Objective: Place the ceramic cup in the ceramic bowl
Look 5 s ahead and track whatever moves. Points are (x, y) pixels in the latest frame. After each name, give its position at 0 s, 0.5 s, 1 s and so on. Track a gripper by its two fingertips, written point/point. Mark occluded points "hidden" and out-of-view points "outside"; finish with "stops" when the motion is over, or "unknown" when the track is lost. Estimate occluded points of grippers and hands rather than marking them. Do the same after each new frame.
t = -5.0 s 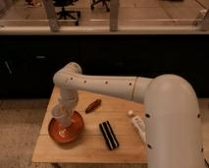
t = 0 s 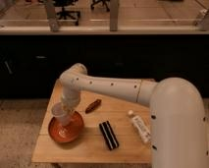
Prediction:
robot's right gripper: (71, 113)/(64, 111) (71, 113)/(64, 111) (71, 113)/(64, 111) (71, 113)/(65, 111) (72, 113)/(64, 111) (72, 113)/(64, 111) (71, 113)/(65, 111) (70, 112)/(67, 111) (71, 112)/(67, 111) (73, 112)/(66, 110) (78, 114)/(60, 109)

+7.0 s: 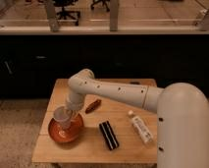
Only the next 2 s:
robot's right gripper: (75, 118)/(63, 114) (80, 120)/(58, 111) (80, 119)/(58, 111) (82, 117)/(60, 108) (84, 115)/(63, 104)

